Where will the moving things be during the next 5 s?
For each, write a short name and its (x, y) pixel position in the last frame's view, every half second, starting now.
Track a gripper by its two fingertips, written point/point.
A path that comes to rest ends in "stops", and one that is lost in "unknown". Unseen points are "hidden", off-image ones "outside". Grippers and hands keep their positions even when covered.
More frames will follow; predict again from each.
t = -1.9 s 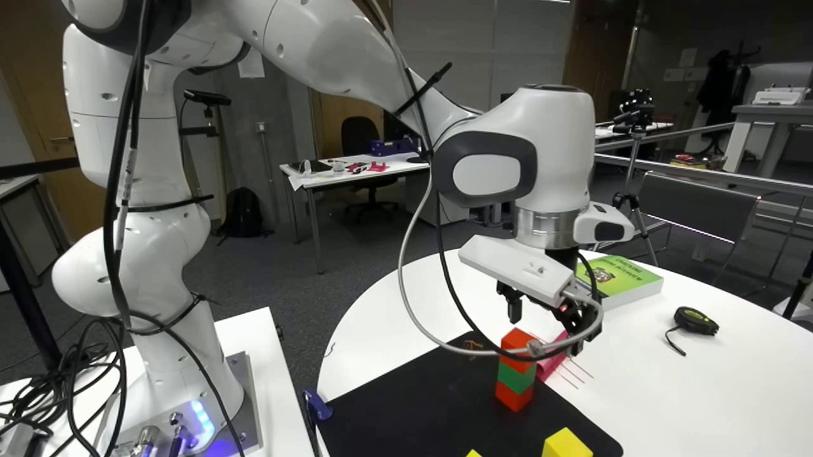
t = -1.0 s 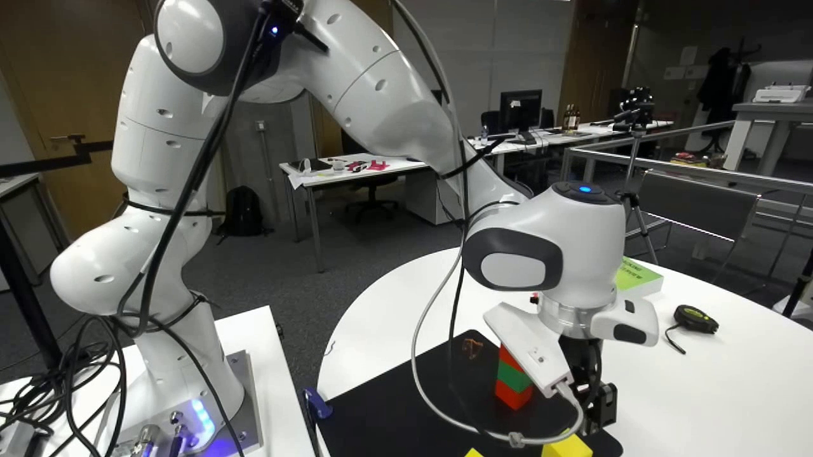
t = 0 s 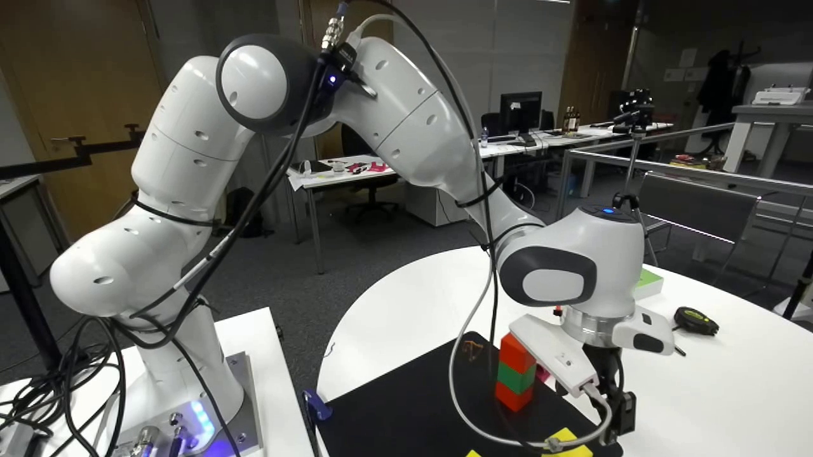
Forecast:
yellow cube: (567, 453) (567, 453) (567, 453) (567, 453) (567, 453) (566, 453) (564, 453) (575, 433) (590, 384) (576, 346) (544, 327)
gripper: (605, 442)/(563, 398) outside/(558, 415) outside/(548, 414) outside/(546, 413) outside/(551, 416) outside/(546, 423) outside/(550, 435) (590, 453)/(563, 428) (607, 393)/(579, 373) (609, 330)/(580, 315) (556, 312)/(529, 298)

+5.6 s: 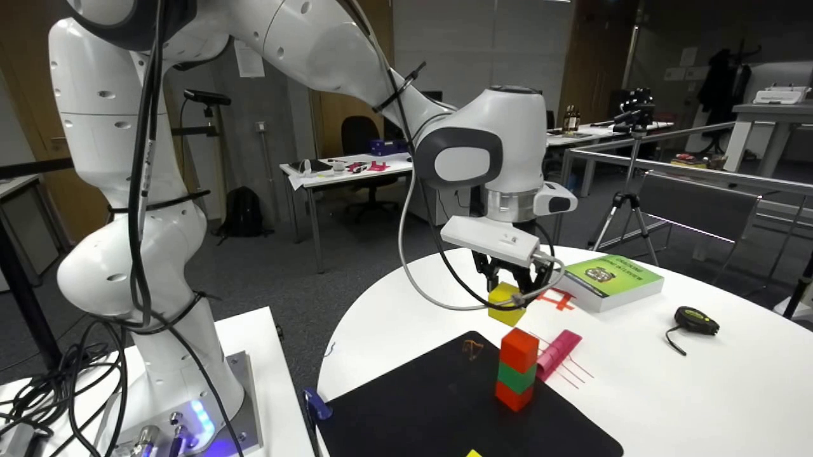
yellow cube: (506, 303) (507, 310) (509, 320) (509, 322) (510, 323) (514, 323) stops
gripper: (522, 309)/(496, 298) (522, 314)/(496, 303) (525, 325)/(498, 313) (523, 328)/(497, 315) (525, 328)/(498, 316) (529, 329)/(504, 316) (531, 328)/(506, 315) (533, 331)/(507, 318) (533, 334)/(507, 321) (533, 332)/(508, 319) (532, 327)/(507, 315)

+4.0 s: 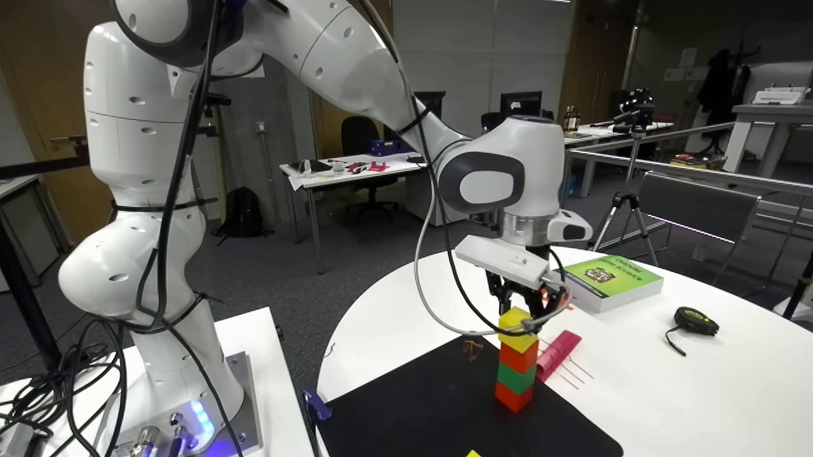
gripper: (533, 334)/(507, 321) (533, 332)/(508, 319) (532, 327)/(507, 315) (534, 326)/(509, 315) (534, 331)/(509, 319) (541, 332)/(511, 318) (549, 333)/(505, 312) (548, 334)/(503, 310) (537, 379)/(487, 344) (515, 426)/(463, 385) (498, 440)/(452, 394)

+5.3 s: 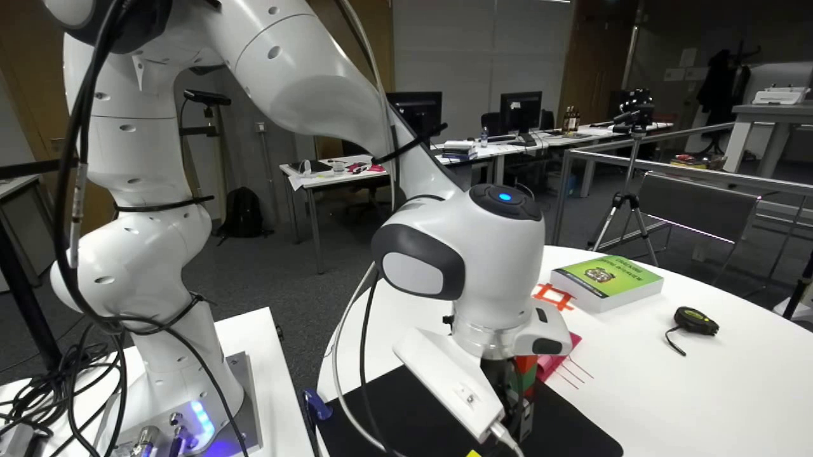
yellow cube: (474, 456) (474, 456) (474, 456) hidden hidden hidden hidden (483, 449) (483, 407) (481, 338) (480, 269)
gripper: (500, 443)/(454, 398) outside/(458, 430) outside/(454, 453) outside/(447, 453) outside/(446, 456) outside outside outside/(470, 450) (502, 421)/(473, 396) (507, 334)/(477, 318) (495, 274)/(468, 264)

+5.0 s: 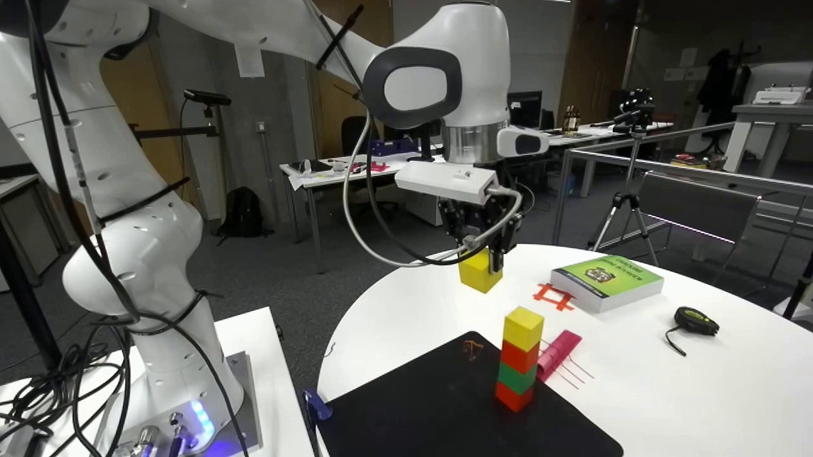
yellow cube: (480, 269) (483, 274) (485, 278) (502, 279) (522, 273) (528, 284) (528, 287) (525, 291) stops
gripper: (495, 274)/(468, 264) (491, 271)/(464, 262) (499, 283)/(473, 272) (517, 284)/(491, 274) (538, 277)/(511, 268) (544, 288)/(517, 278) (543, 291)/(515, 281) (540, 297)/(513, 286) (533, 300)/(506, 289) (532, 304)/(505, 293) (538, 300)/(511, 289)

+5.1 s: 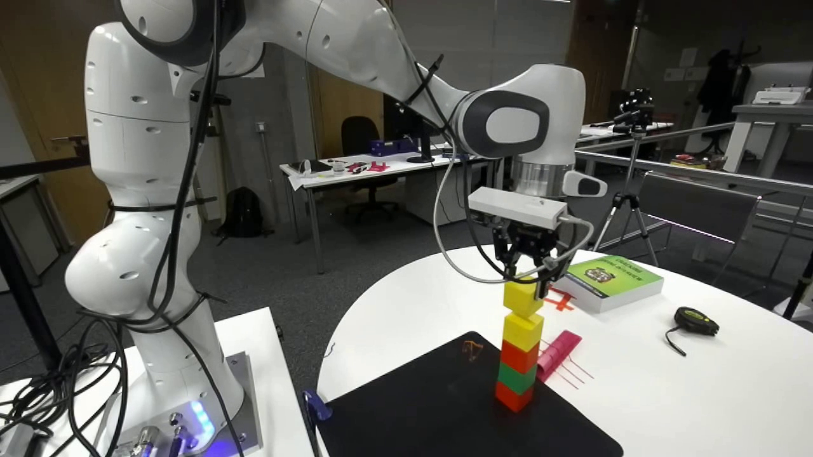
gripper: (539, 300)/(512, 289) (543, 305)/(515, 294) (543, 306)/(516, 295) (545, 307)/(517, 295) (544, 308)/(516, 296) (544, 308)/(516, 296) (543, 309)/(515, 298) (540, 312)/(513, 300) (551, 311)/(505, 292) (555, 300)/(507, 281) (564, 267)/(514, 252)

